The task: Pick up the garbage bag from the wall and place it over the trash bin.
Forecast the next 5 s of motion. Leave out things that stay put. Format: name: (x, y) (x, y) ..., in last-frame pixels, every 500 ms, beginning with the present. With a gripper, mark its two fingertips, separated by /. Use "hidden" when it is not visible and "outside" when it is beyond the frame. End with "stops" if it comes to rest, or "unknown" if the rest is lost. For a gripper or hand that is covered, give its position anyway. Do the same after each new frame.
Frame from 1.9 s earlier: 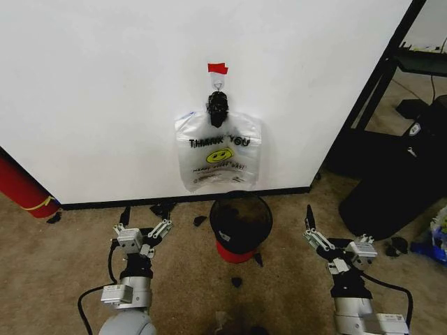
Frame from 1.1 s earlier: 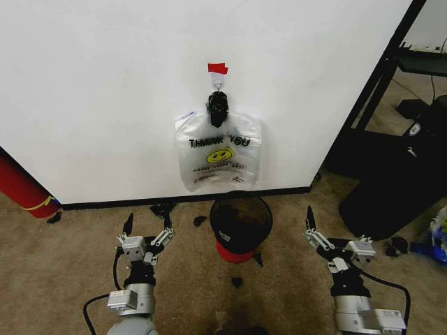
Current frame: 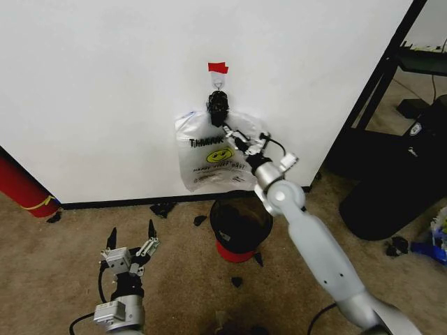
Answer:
translucent plastic bag with blue tape: (219, 150) (219, 150) (219, 150) (219, 150) (220, 150) (221, 149) (222, 149) (229, 153) (237, 159) (244, 168) (244, 171)
robot's left gripper: (117, 229)/(150, 221) (110, 229)/(144, 219) (108, 229)/(143, 219) (108, 229)/(143, 219) (109, 229)/(144, 218) (116, 232)/(149, 222) (122, 230)/(155, 221) (129, 227)/(161, 219) (132, 223)/(163, 215) (135, 222)/(166, 215) (137, 221)/(168, 214)
robot's right gripper: (237, 130)/(224, 122) (221, 127)/(206, 119) (219, 118)/(209, 112) (222, 116)/(220, 115) (225, 119)/(225, 119) (227, 140)/(227, 140) (229, 161)/(229, 161) (236, 188)/(236, 188) (245, 203)/(245, 203) (254, 218)/(254, 218) (256, 227)/(256, 227)

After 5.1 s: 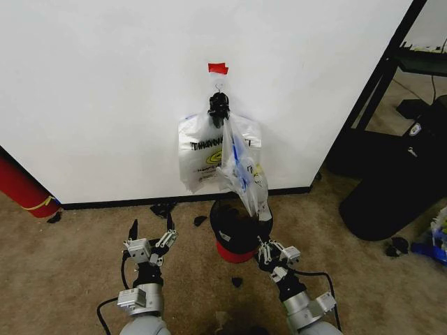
translucent plastic bag with blue tape: (243, 170) (244, 171) (242, 162) (232, 158) (235, 157) (237, 156) (239, 156) (241, 155) (237, 154) (231, 154) (229, 154)
robot's left gripper: (137, 221)/(168, 213) (139, 221)/(169, 214) (144, 215)/(174, 209) (173, 178)/(204, 181) (228, 155)/(257, 171) (228, 159)/(252, 176) (224, 164)/(240, 173) (230, 166)/(232, 168) (230, 152)/(230, 152) (228, 156)/(228, 156) (230, 161)/(230, 161)
robot's right gripper: (256, 227)/(256, 227) (260, 229)/(259, 229) (263, 213)/(263, 213) (256, 193)/(255, 193) (257, 193)/(257, 193) (263, 192)/(263, 192) (265, 190)/(265, 190) (265, 190)/(265, 190) (269, 190)/(269, 190) (288, 183)/(277, 188) (278, 149)/(257, 167)

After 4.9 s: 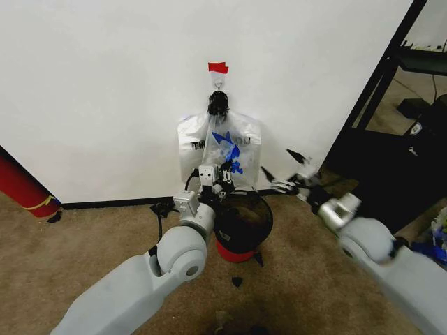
robot's left gripper: (230, 161)/(230, 161) (230, 159)/(230, 159) (232, 158)/(233, 158) (229, 156)/(229, 156) (226, 155)/(226, 155) (212, 155)/(212, 155) (217, 160)/(218, 160) (225, 154)/(225, 154) (228, 157)/(228, 156) (221, 157)/(221, 157) (209, 157)/(209, 157)
robot's right gripper: (286, 153)/(264, 168) (249, 145)/(234, 170) (232, 147)/(225, 167) (233, 159)/(231, 165) (238, 155)/(238, 155) (264, 138)/(264, 138) (247, 152)/(239, 157) (235, 154)/(222, 168) (230, 155)/(226, 159) (236, 147)/(236, 147) (269, 145)/(269, 145)

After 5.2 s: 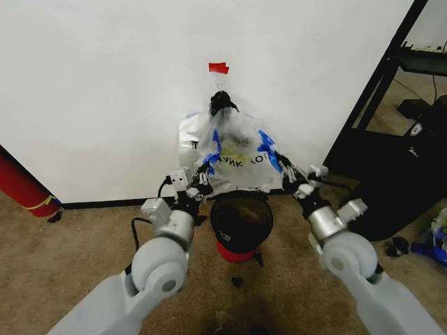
translucent plastic bag with blue tape: (240, 152) (243, 162) (243, 174) (243, 186) (247, 188) (250, 191) (245, 194) (240, 198) (246, 219) (247, 230) (246, 234)
robot's left gripper: (207, 163)/(207, 163) (205, 174)/(205, 174) (201, 192)/(201, 192) (196, 200)/(196, 200) (202, 186)/(202, 186) (209, 188)/(209, 188) (203, 199)/(203, 199) (206, 208)/(206, 208) (214, 235)/(214, 235) (212, 248)/(212, 247) (224, 258)/(224, 258)
robot's right gripper: (277, 154)/(277, 154) (291, 163)/(291, 163) (292, 172)/(292, 172) (293, 185)/(293, 185) (297, 168)/(297, 168) (294, 175)/(294, 175) (273, 189)/(273, 189) (275, 197)/(275, 197) (282, 216)/(282, 216) (287, 233)/(287, 233) (281, 232)/(281, 232)

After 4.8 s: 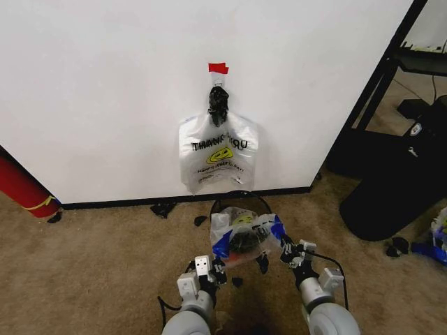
robot's left gripper: (219, 259)/(219, 259) (224, 255)/(224, 255) (222, 250)/(222, 250) (221, 251)/(221, 251) (216, 255)/(228, 253) (196, 258)/(224, 256) (192, 227)/(221, 229) (203, 196)/(227, 200) (218, 198)/(240, 205) (220, 194)/(237, 200) (226, 200)/(232, 201)
robot's right gripper: (282, 235)/(282, 235) (283, 230)/(282, 230) (282, 223)/(282, 223) (280, 221)/(280, 221) (291, 222)/(280, 222) (304, 230)/(279, 231) (324, 227)/(296, 230) (367, 228)/(331, 229) (377, 232)/(339, 230) stops

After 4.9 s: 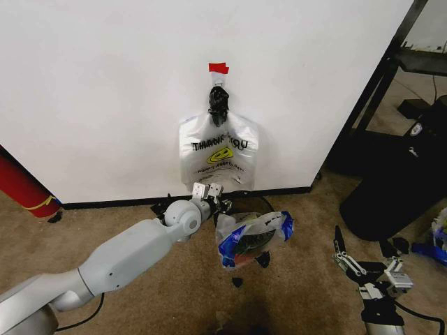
translucent plastic bag with blue tape: (251, 236) (256, 233) (240, 220) (226, 213) (224, 225) (224, 229) stops
black mesh trash bin with red base: (244, 227) (244, 225) (227, 218) (212, 216) (211, 227) stops
robot's left gripper: (225, 198)/(233, 200) (225, 203)/(226, 203) (200, 205)/(201, 204) (185, 211)/(186, 211) (183, 223)/(184, 223) (178, 226)/(187, 219) (163, 218)/(186, 207) (207, 188)/(235, 193) (219, 200)/(241, 209) (219, 203)/(228, 206) (217, 208)/(217, 208)
robot's right gripper: (376, 231)/(339, 229) (375, 230)/(339, 227) (367, 226)/(333, 224) (359, 222)/(326, 220) (357, 223)/(324, 221) (354, 221)/(321, 220) (355, 222)/(322, 220) (355, 223)/(323, 221) (362, 226)/(329, 223) (358, 223)/(326, 220) (330, 215)/(302, 214)

